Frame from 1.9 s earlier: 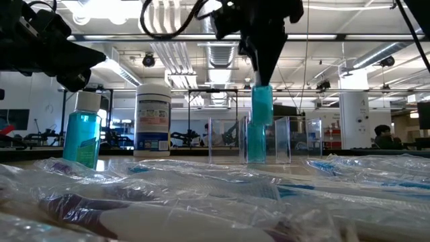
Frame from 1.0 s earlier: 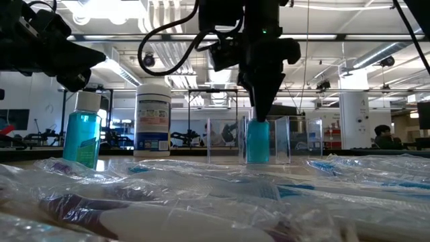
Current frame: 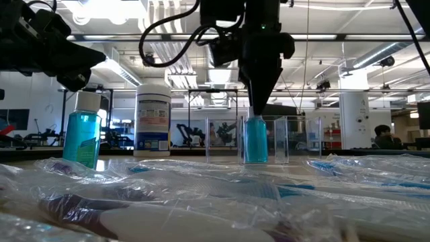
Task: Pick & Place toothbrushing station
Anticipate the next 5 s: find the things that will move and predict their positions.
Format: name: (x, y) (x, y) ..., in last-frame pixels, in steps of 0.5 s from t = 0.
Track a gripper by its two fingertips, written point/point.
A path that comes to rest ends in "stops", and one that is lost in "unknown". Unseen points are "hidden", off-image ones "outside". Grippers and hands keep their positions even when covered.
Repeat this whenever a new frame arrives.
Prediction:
robot's left gripper: (101, 62)/(99, 61) (101, 63)/(100, 61) (98, 62)/(97, 60) (99, 61)/(97, 60) (99, 61)/(97, 60) (104, 53)/(103, 51) (104, 32)/(104, 32) (140, 27)/(140, 26) (129, 1)/(129, 0) (94, 27)/(97, 18) (84, 47)/(96, 33)
robot's right gripper: (255, 114)/(253, 115) (241, 11)/(238, 19) outside outside outside (354, 10)/(354, 10) (354, 10)/(354, 10) (352, 21)/(352, 21) (352, 27)/(352, 27) (353, 25)/(353, 25) (353, 18)/(353, 18)

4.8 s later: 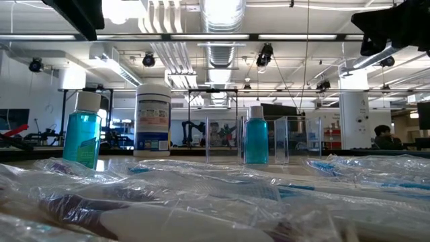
small blue mouthwash bottle: (83, 132) (83, 132) (83, 132) (83, 132) (83, 132) (83, 132) (83, 132) (84, 132) (85, 132) (106, 101) (108, 62)
robot's left gripper: (93, 38)/(100, 26) (79, 65)/(92, 52) (87, 89)/(98, 79) (89, 91)/(101, 82) (92, 99)/(103, 89) (91, 100)/(102, 91) (83, 113)/(92, 105) (84, 112)/(93, 106) (88, 110)/(92, 107) (104, 84)/(103, 78) (106, 34)/(100, 27)

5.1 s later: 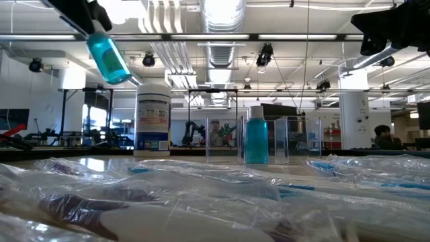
small blue mouthwash bottle: (107, 54) (98, 64) (109, 63) (159, 40) (206, 31) (231, 54) (256, 76) (262, 91) (259, 106) (259, 114) (262, 120)
robot's left gripper: (98, 37)/(90, 28) (79, 54)/(71, 43) (94, 46)/(89, 36) (153, 21)/(153, 14) (212, 20)/(215, 13) (247, 55)/(252, 49) (247, 67)/(253, 62) (251, 78)/(257, 74) (246, 92)/(252, 88) (249, 98)/(255, 94) (249, 103)/(253, 101)

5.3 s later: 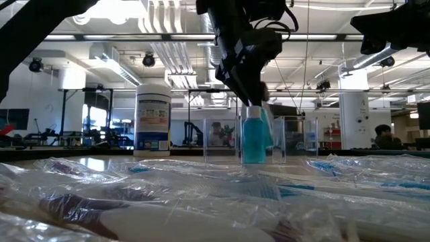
small blue mouthwash bottle: (263, 125) (264, 128) (264, 132) (265, 135) stops
robot's left gripper: (250, 110)/(253, 109) (256, 112)/(259, 111) (258, 114)/(264, 112) (263, 96)/(271, 91) outside (128, 20)/(127, 20) (104, 41)/(104, 41) (103, 47)/(103, 46) (103, 52)/(103, 51) (102, 60)/(102, 59) (102, 60)/(101, 59)
robot's right gripper: (352, 21)/(352, 21) (352, 23)/(352, 23) (352, 23)/(352, 23) (352, 23)/(352, 23) (352, 24)/(352, 24) (351, 28)/(351, 28) (330, 46)/(330, 46) (307, 49)/(306, 49) (266, 56)/(261, 59) (259, 90)/(254, 93) (267, 102)/(262, 105)

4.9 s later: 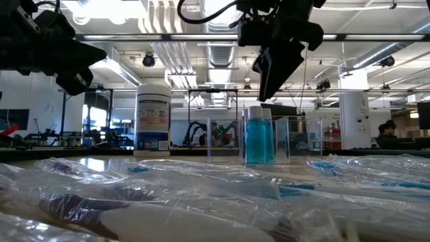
small blue mouthwash bottle: (265, 135) (265, 135) (265, 135) (262, 135) (258, 135) (255, 136) (253, 136) stops
robot's left gripper: (102, 60)/(101, 59) (102, 60)/(101, 59) (102, 64)/(101, 62) (102, 64)/(101, 63) (102, 65)/(101, 64) (101, 70)/(100, 69) (101, 71)/(101, 69) (101, 71)/(101, 70) (101, 71)/(101, 70) (102, 68)/(101, 67) (103, 59)/(102, 58)
robot's right gripper: (266, 98)/(261, 101) (264, 107)/(260, 108) (263, 119)/(260, 119) (266, 118)/(264, 118) (262, 115)/(259, 115) (258, 120)/(254, 120) (251, 108)/(247, 109) (259, 88)/(255, 88) (326, 45)/(320, 52) outside/(377, 4) outside

